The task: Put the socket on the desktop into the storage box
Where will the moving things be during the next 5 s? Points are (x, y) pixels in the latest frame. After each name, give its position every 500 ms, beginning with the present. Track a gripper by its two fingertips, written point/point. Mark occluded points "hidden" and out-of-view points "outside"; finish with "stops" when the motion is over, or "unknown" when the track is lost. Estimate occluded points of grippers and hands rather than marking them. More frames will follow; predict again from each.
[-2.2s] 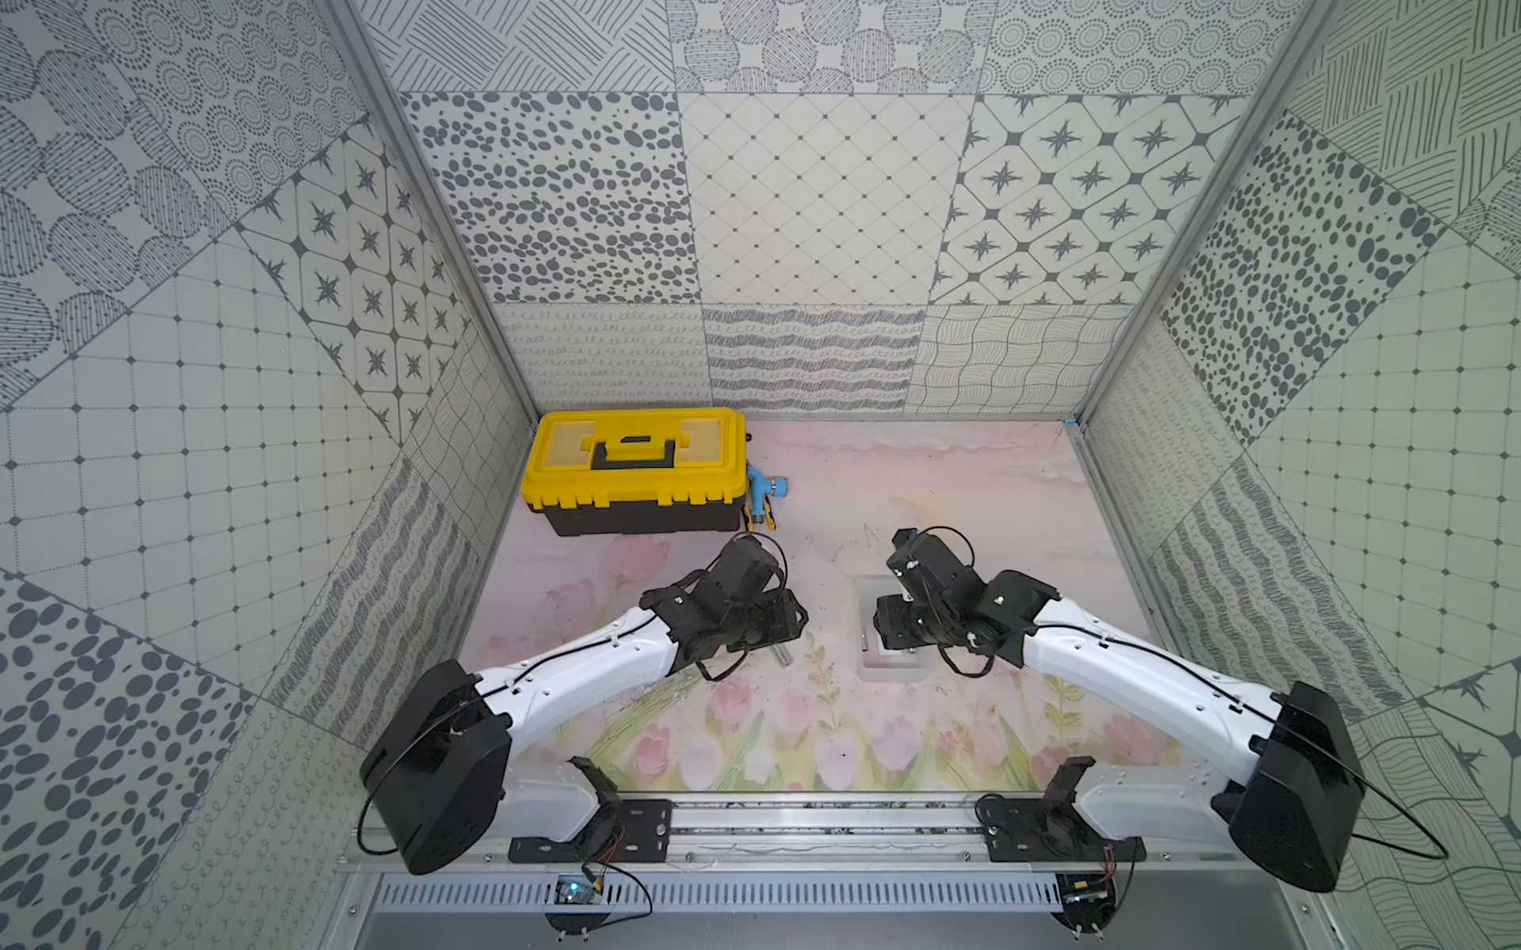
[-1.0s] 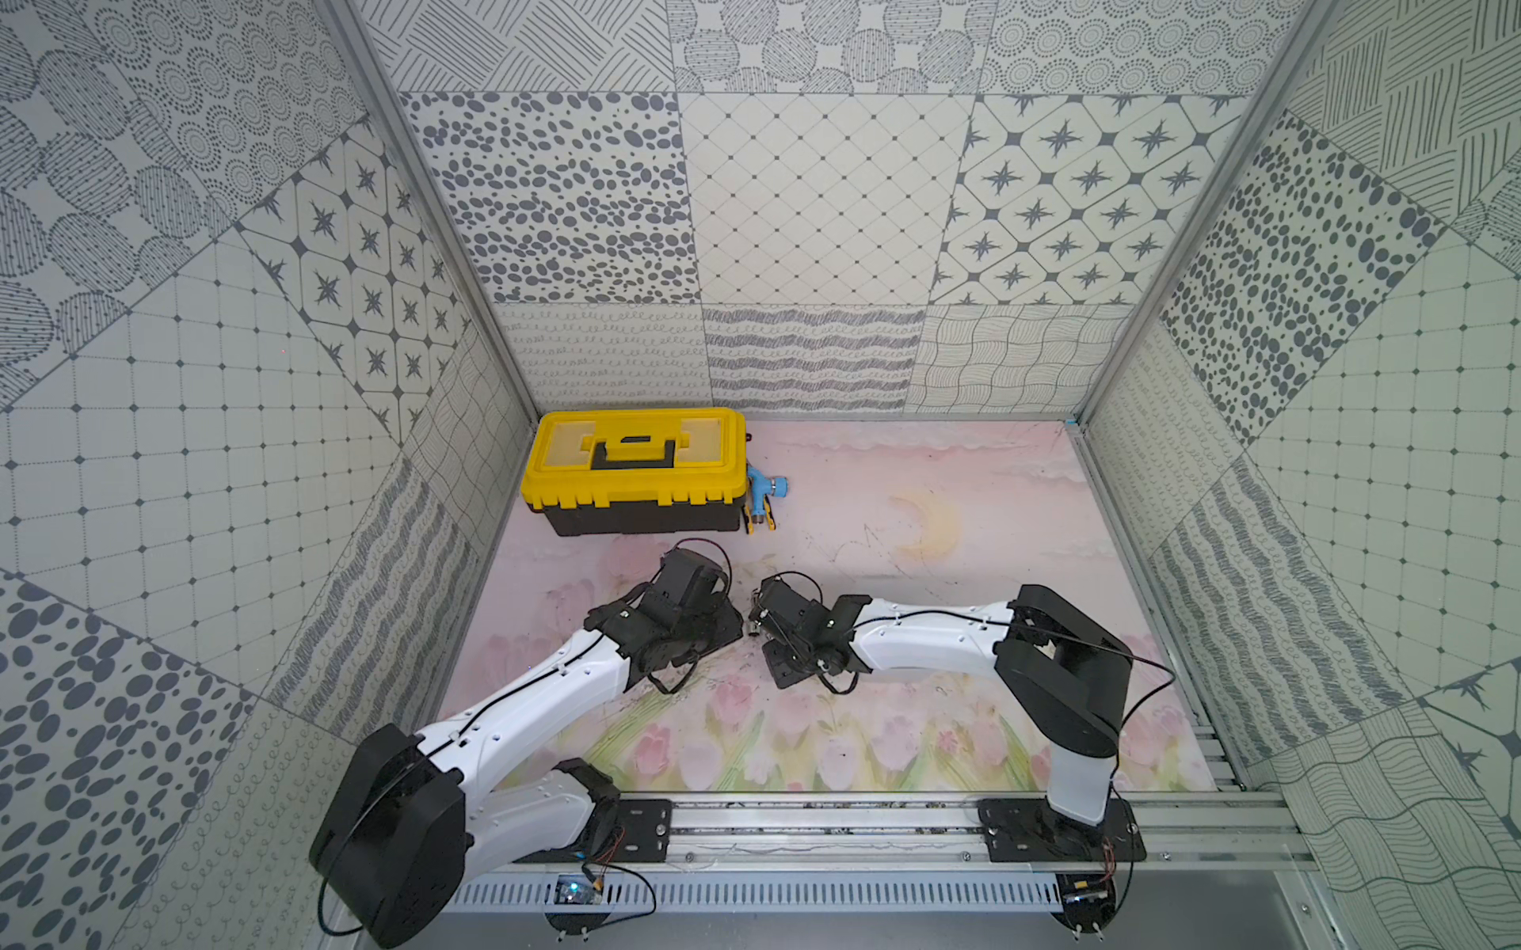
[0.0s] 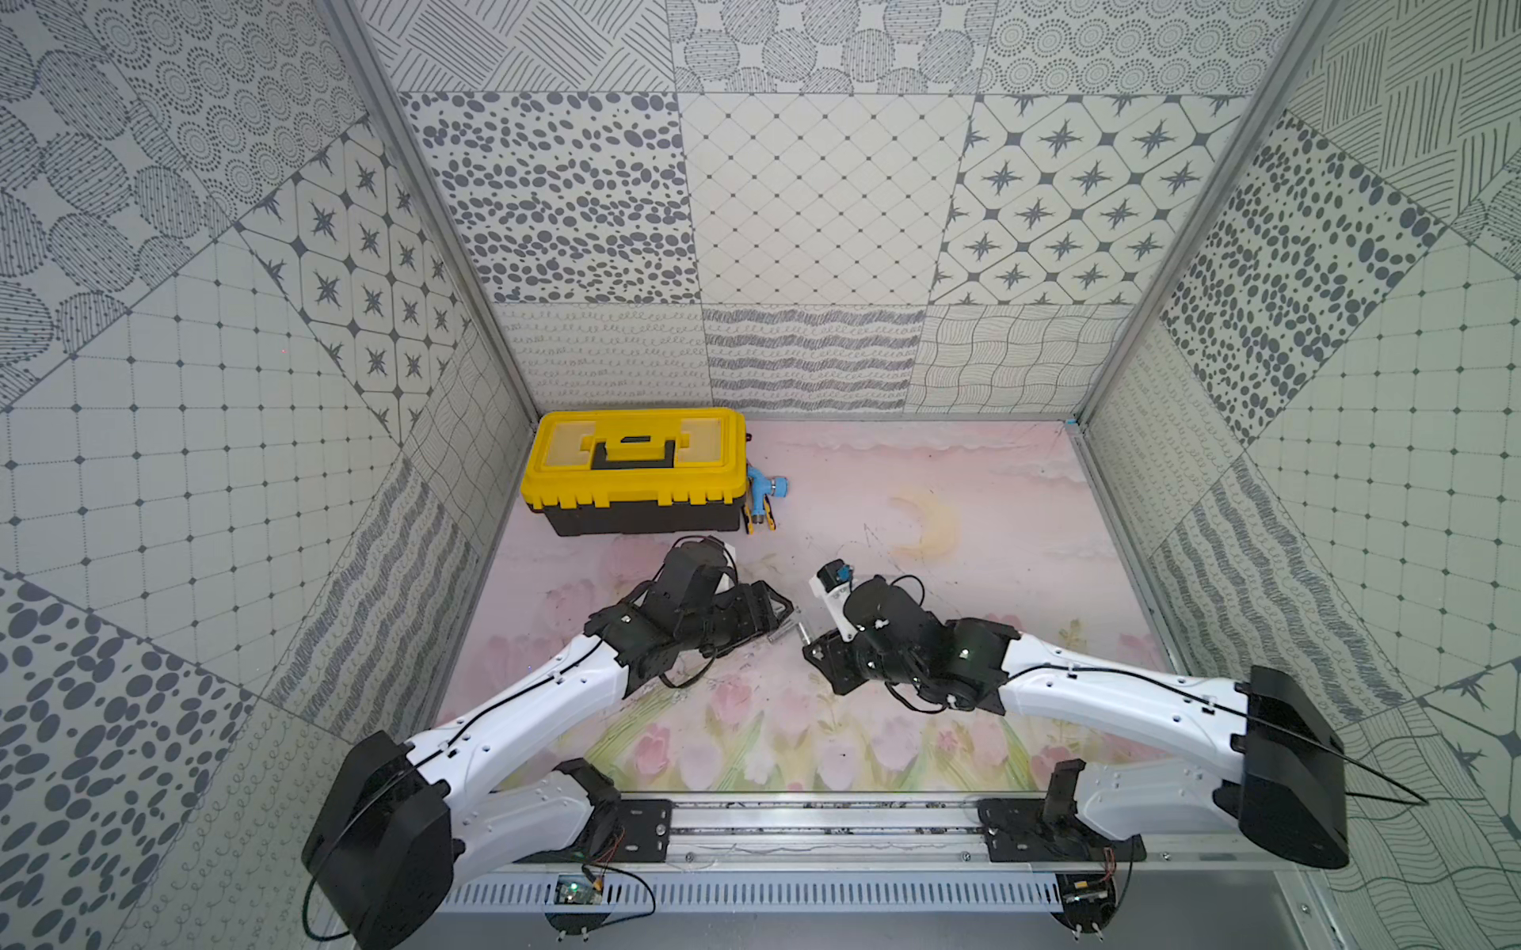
slim silver socket: (803, 634) (837, 621) (841, 624) (845, 627) (851, 629) (865, 627) hidden (889, 606) stops
thick silver socket: hidden (789, 639) (798, 649) (808, 661) (821, 678) (829, 689) hidden (896, 639) (908, 637) stops
robot's left gripper: (758, 617)/(790, 602) (816, 607)/(836, 596) (843, 603)/(849, 599) (844, 606)/(850, 603) (850, 612)/(855, 608) (844, 633)/(868, 628) (816, 696)/(851, 711) (838, 710)/(873, 736) (890, 729)/(898, 738) (881, 727)/(888, 734) (847, 623)/(856, 626)
robot's right gripper: (805, 653)/(815, 648) (833, 639)/(843, 635) (842, 639)/(851, 636) (837, 641)/(856, 636) (849, 642)/(858, 643) (880, 636)/(888, 637) (877, 619)/(913, 622) (914, 630)/(937, 631) (929, 631)/(943, 632) (937, 630)/(947, 631) (917, 603)/(939, 602)

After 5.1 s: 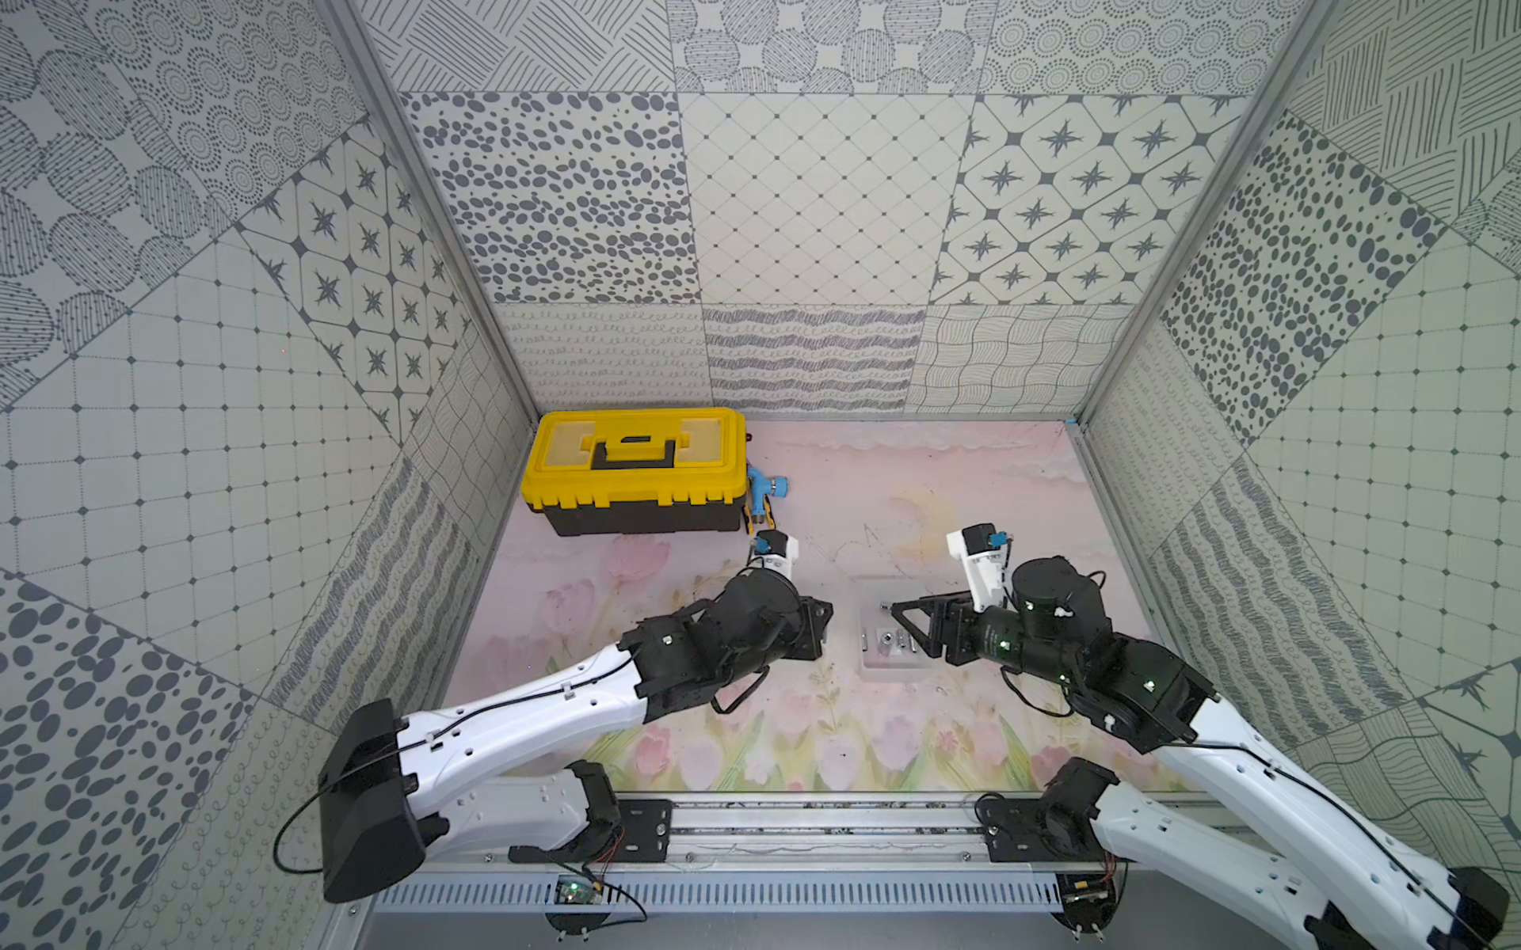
slim silver socket: hidden (816, 602) (825, 596) (829, 591) (838, 594) (848, 601) (851, 609) (853, 617) (857, 621) (882, 632) (865, 636)
robot's left gripper: (823, 607)/(831, 607) (815, 584)/(820, 580) (826, 579)/(829, 575) (827, 580)/(831, 576) (829, 581)/(843, 570) (845, 587)/(851, 583) (852, 595)/(857, 593) (849, 601)/(854, 598) (853, 602)/(857, 599) (809, 574)/(833, 566) (755, 593)/(784, 587)
robot's right gripper: (891, 611)/(917, 605) (821, 631)/(846, 617) (816, 619)/(837, 609) (821, 608)/(828, 605) (833, 614)/(841, 610) (838, 621)/(846, 617) (841, 622)/(851, 616) (853, 615)/(865, 612) (850, 619)/(854, 618) (881, 625)/(888, 625) (903, 628)/(914, 629)

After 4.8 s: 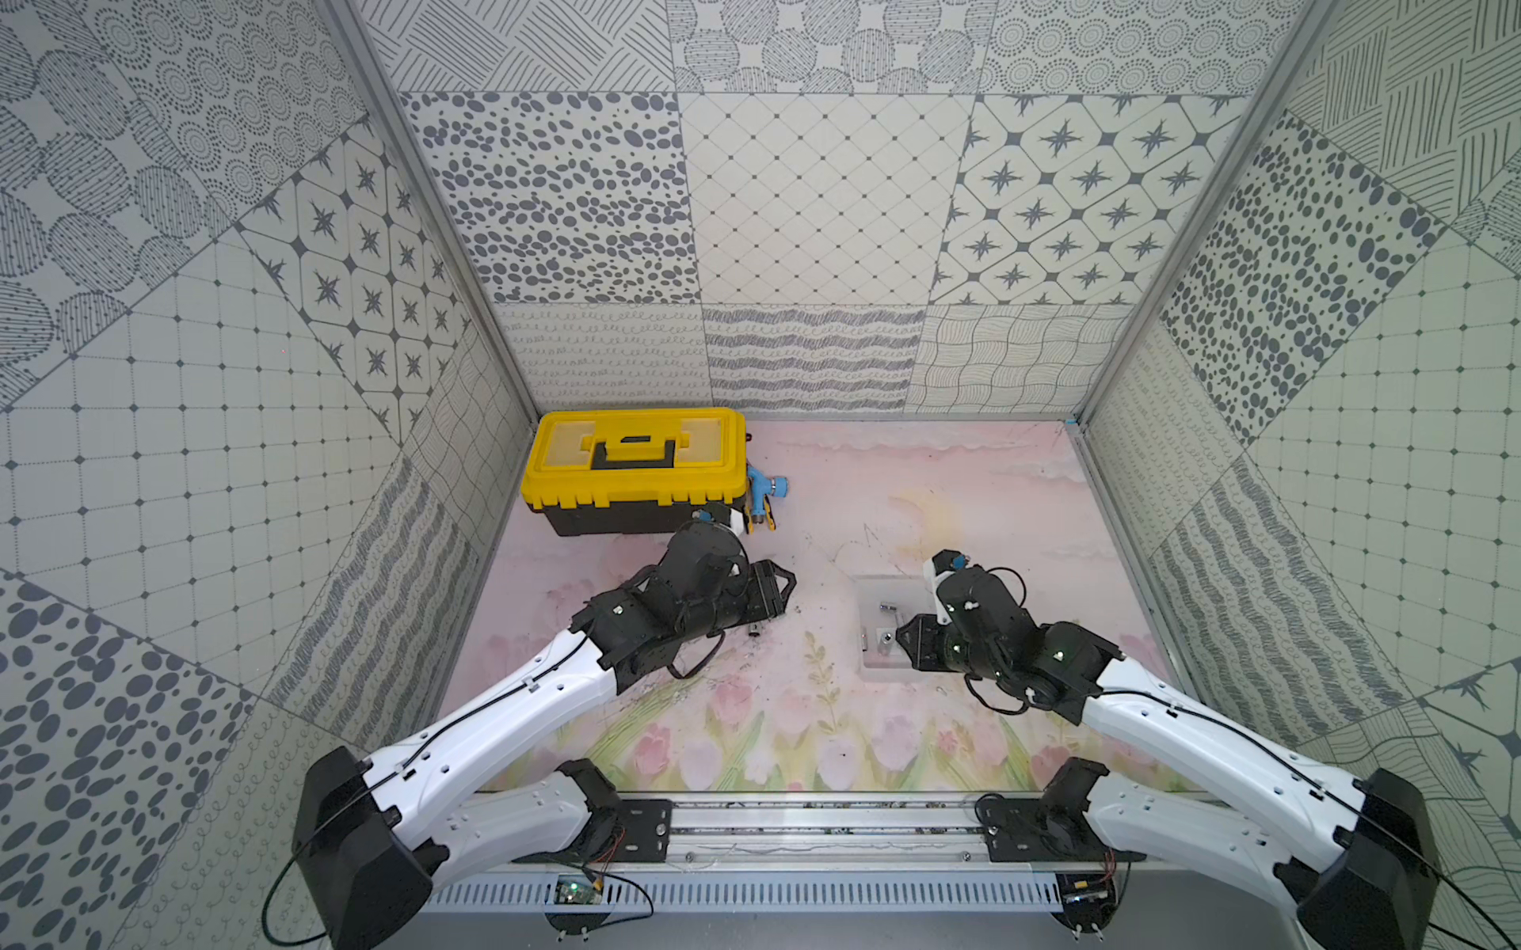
robot's left gripper: (764, 583)/(793, 576) (747, 603)/(777, 597) (742, 607)/(772, 601) (737, 611)/(770, 604) (740, 609)/(771, 603) (748, 616)/(772, 611) (748, 619)/(769, 616) (746, 620)/(759, 618) (737, 625)/(751, 623) (820, 619)/(833, 625) (857, 640)/(867, 653)
robot's right gripper: (898, 635)/(908, 636) (905, 617)/(916, 617) (886, 609)/(897, 609) (869, 610)/(894, 609) (895, 602)/(912, 602) (897, 614)/(910, 614) (897, 616)/(908, 615) (897, 617)/(908, 616) (893, 618)/(909, 617) (864, 602)/(884, 605) (853, 639)/(870, 640)

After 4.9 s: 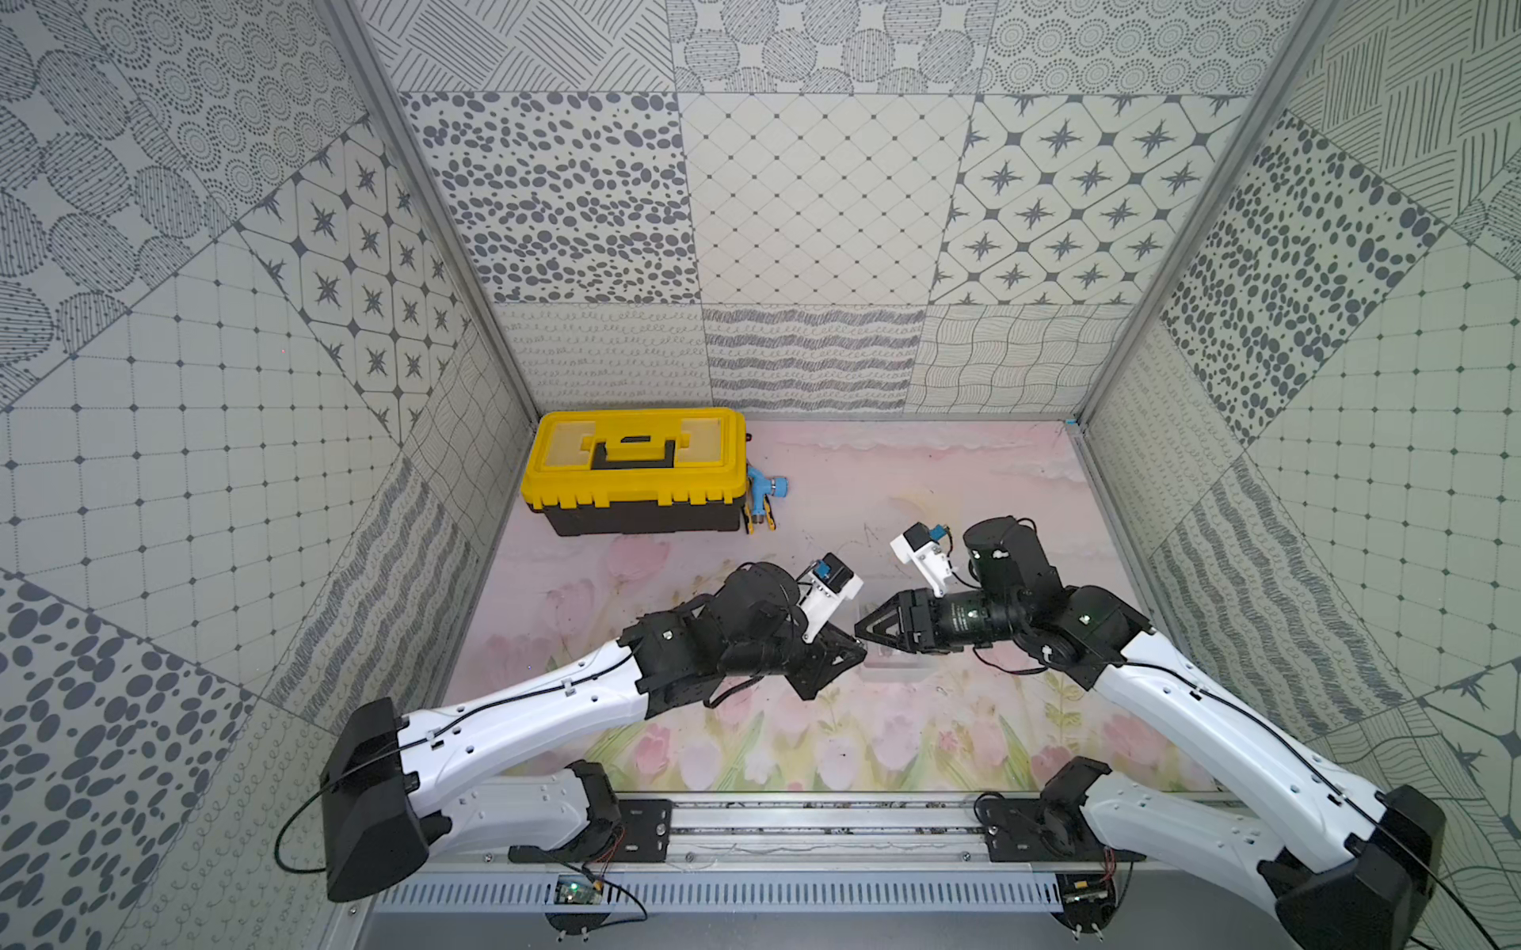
robot's left gripper: (853, 639)/(864, 651) (857, 651)/(867, 666) (853, 655)/(861, 671) (849, 653)/(857, 669) (849, 619)/(872, 654) (820, 575)/(864, 617) (768, 576)/(807, 584) (735, 586)/(768, 579) (733, 598)/(766, 589) (744, 589)/(778, 580) (746, 587)/(778, 581)
robot's right gripper: (856, 632)/(873, 635) (843, 653)/(857, 654) (841, 662)/(854, 663) (842, 663)/(848, 665) (856, 644)/(862, 646) (899, 606)/(907, 611) (911, 606)/(924, 606) (907, 608)/(920, 606) (899, 608)/(921, 606) (885, 615)/(912, 610) (878, 622)/(902, 617)

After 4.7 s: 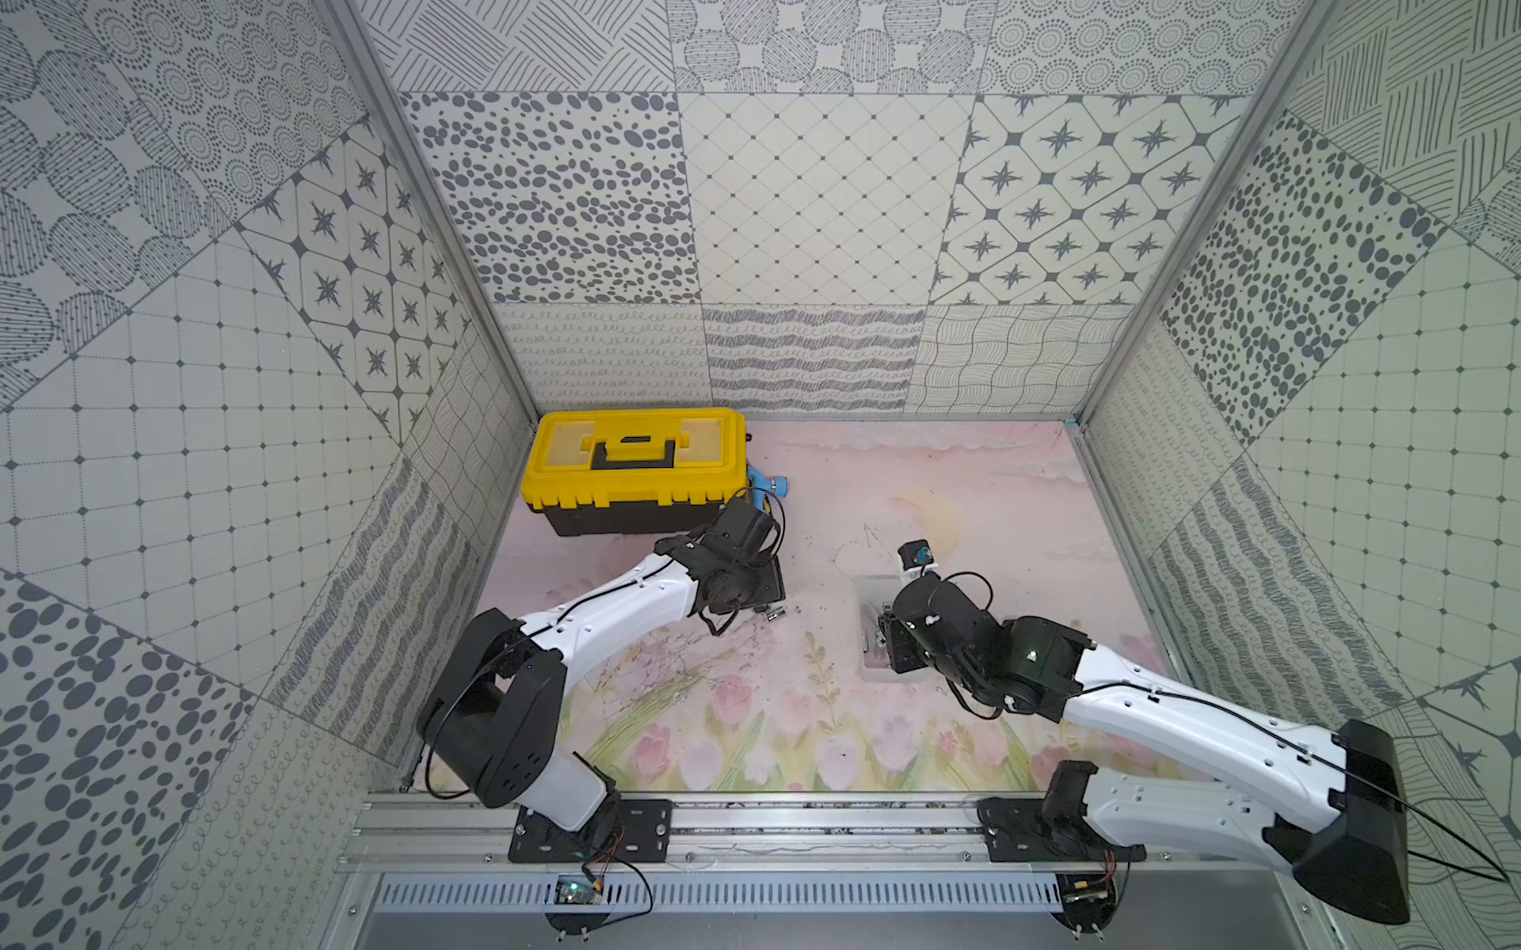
robot's left gripper: (746, 586)/(780, 578) (746, 585)/(777, 581) (745, 593)/(769, 590) (744, 599)/(762, 597) (738, 598)/(756, 595) (774, 582)/(789, 575) (810, 576)/(816, 566) (830, 574)/(834, 564) stops
robot's right gripper: (880, 619)/(906, 613) (880, 620)/(903, 615) (885, 619)/(908, 614) (887, 619)/(909, 614) (882, 621)/(903, 616) (872, 612)/(900, 605) (827, 622)/(859, 611) (811, 593)/(843, 583) (812, 580)/(838, 571) (819, 581)/(839, 574) (827, 584)/(846, 578)

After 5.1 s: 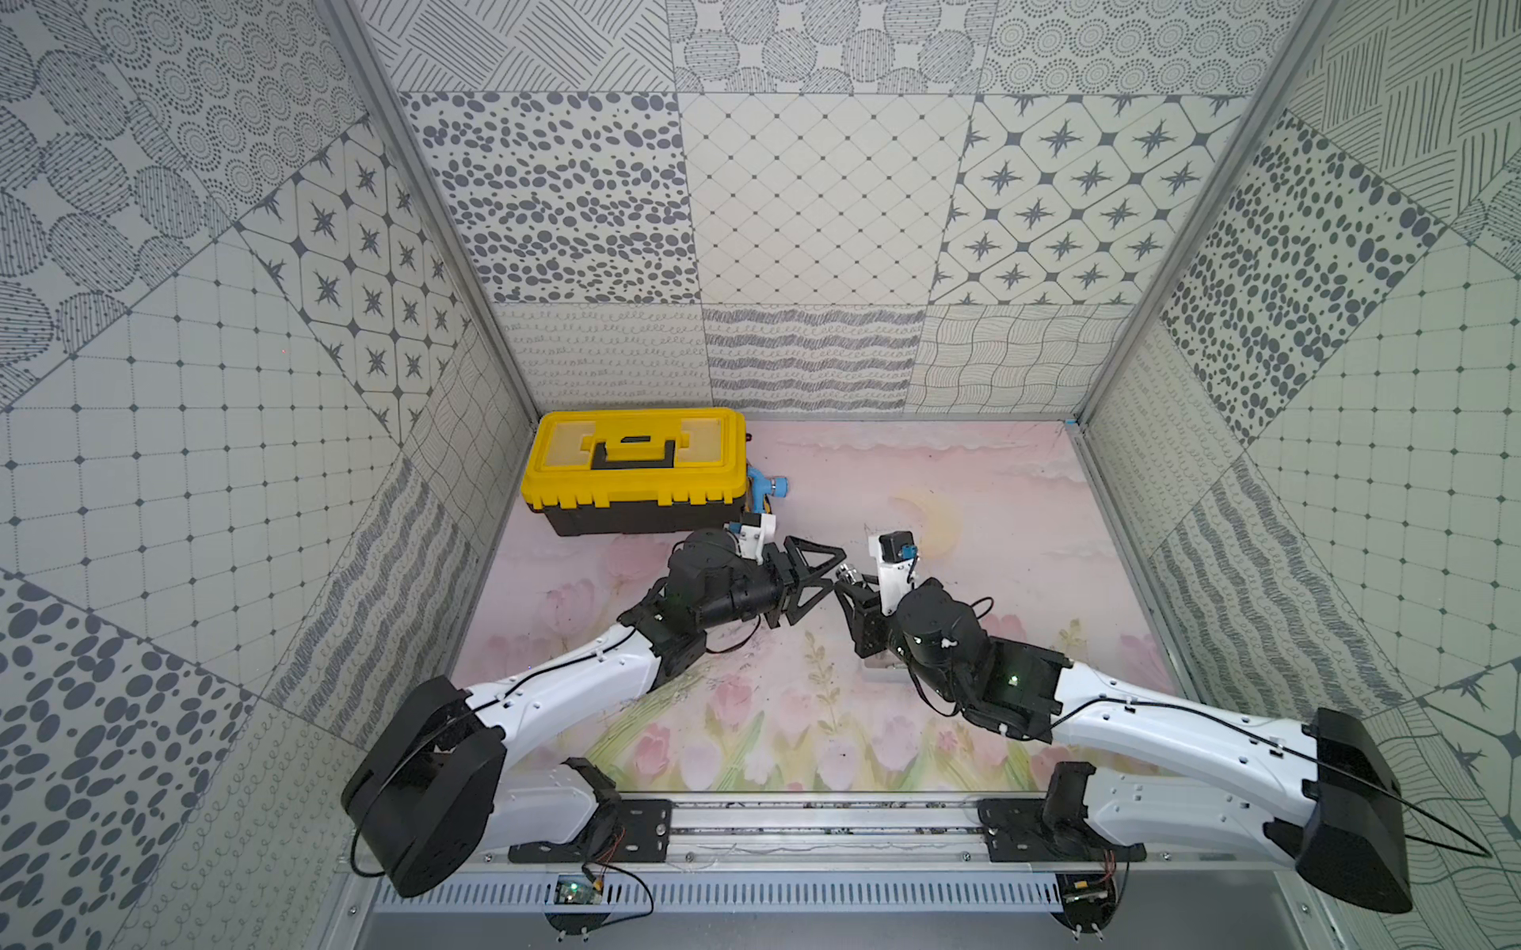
robot's left gripper: (829, 579)/(840, 555) (790, 558)/(812, 544) (751, 582)/(779, 576) (744, 597)/(777, 594) (763, 597)/(797, 598) (765, 596)/(795, 597) (761, 606)/(791, 607) (768, 607)/(796, 613) (770, 602)/(789, 608) stops
robot's right gripper: (837, 586)/(856, 580) (906, 591)/(926, 592) (894, 608)/(915, 608) (889, 599)/(910, 598) (880, 600)/(914, 597) (897, 621)/(922, 618) (900, 622)/(922, 620) (900, 621)/(922, 619) (904, 620)/(921, 618) (907, 618)/(922, 617) (880, 632)/(894, 629)

